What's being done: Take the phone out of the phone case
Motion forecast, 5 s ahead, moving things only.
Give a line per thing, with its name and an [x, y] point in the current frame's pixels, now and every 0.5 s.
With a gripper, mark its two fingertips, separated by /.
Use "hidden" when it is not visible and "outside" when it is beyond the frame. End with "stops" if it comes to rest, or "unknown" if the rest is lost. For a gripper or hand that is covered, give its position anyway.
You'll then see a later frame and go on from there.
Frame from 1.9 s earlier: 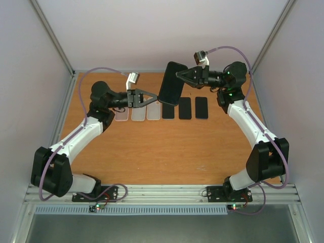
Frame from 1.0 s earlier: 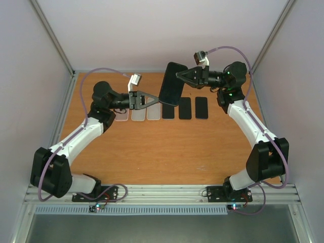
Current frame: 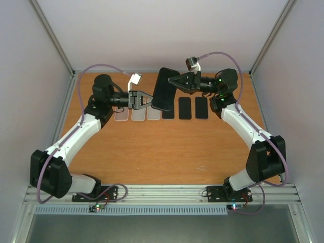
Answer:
black smartphone: [165, 90] [163, 95] [163, 93] [158, 96] [153, 100] hidden hidden hidden hidden hidden hidden
black phone case: [165, 90] [163, 95] [163, 93] [158, 96] [153, 100] [153, 101] [152, 102] [151, 103] [151, 103] [151, 103] [150, 106]
robot's left gripper: [158, 99]/[158, 100] [159, 103]/[159, 103] [159, 99]/[159, 99] [154, 104]/[154, 103] [153, 105]/[153, 104] stops
robot's right gripper: [169, 80]/[169, 80] [166, 86]/[166, 86] [168, 82]/[170, 83] [173, 90]/[179, 86] [159, 111]/[163, 102] [152, 109]/[156, 101] [153, 106]/[156, 98] [152, 105]/[154, 99] [153, 99]/[153, 99] stops

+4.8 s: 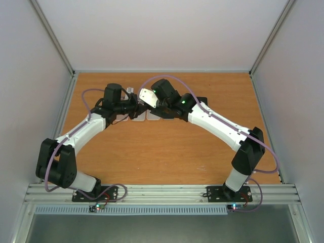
black phone case: [151, 103] [149, 111] [146, 105] [118, 100] [102, 103] [104, 107] [105, 109] stops
robot's left gripper: [150, 105]/[151, 104] [147, 117]/[147, 116] [143, 112]/[144, 111] [112, 103]/[113, 103] [99, 108]/[99, 108] [100, 112]/[101, 112] [103, 114]/[104, 114] [102, 116]/[105, 115] [91, 114]/[100, 111] [97, 86]/[105, 81] [124, 79]/[127, 71]
robot's right gripper: [154, 100]/[155, 99] [164, 83]/[165, 82] [174, 81]/[175, 81] [180, 85]/[180, 84] [180, 85]/[180, 84] [180, 87]/[180, 86] [180, 88]/[180, 87] [180, 88]/[180, 87] [179, 88]/[180, 87] [172, 80]/[173, 79] [150, 80]/[151, 79]

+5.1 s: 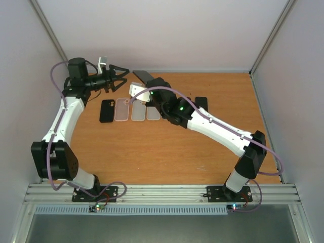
black smartphone: [145, 79] [143, 84] [136, 81] [137, 81] [134, 76] [144, 76] [157, 81] [160, 82] [162, 84] [181, 90] [211, 95]
robot's left gripper: [126, 79]/[128, 71] [132, 82]/[134, 73] [133, 85]/[135, 79] [134, 80]/[135, 80] [132, 75]/[132, 74] [139, 76]/[139, 75] [156, 82]/[157, 82] [159, 81]/[159, 81] [159, 81]/[159, 81] [145, 83]/[151, 81] [122, 85]/[137, 86]
robot's right gripper: [148, 82]/[149, 81] [142, 89]/[142, 88] [139, 89]/[139, 88] [139, 92]/[138, 89] [147, 102]/[149, 86] [164, 101]/[175, 86] [169, 93]/[174, 94] [167, 86]/[168, 88] [166, 87]/[166, 87] [181, 92]/[181, 92] [215, 97]/[215, 97]

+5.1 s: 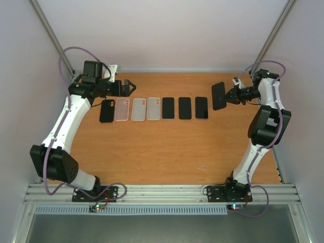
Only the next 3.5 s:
black smartphone: [219, 96] [219, 103] [218, 104] [216, 106] stops
robot's left gripper: [120, 86]/[135, 87] [120, 87]/[136, 89] [121, 88]/[136, 89] [122, 88]/[137, 89] [122, 88]/[137, 89] [121, 88]/[136, 89] [105, 89]/[119, 86] [96, 106]/[111, 105]
robot's right gripper: [222, 100]/[222, 100] [223, 106]/[223, 106] [221, 107]/[221, 107] [219, 109]/[220, 110] [220, 112]/[222, 113] [221, 108]/[228, 111] [218, 90]/[230, 92] [186, 116]/[198, 109]

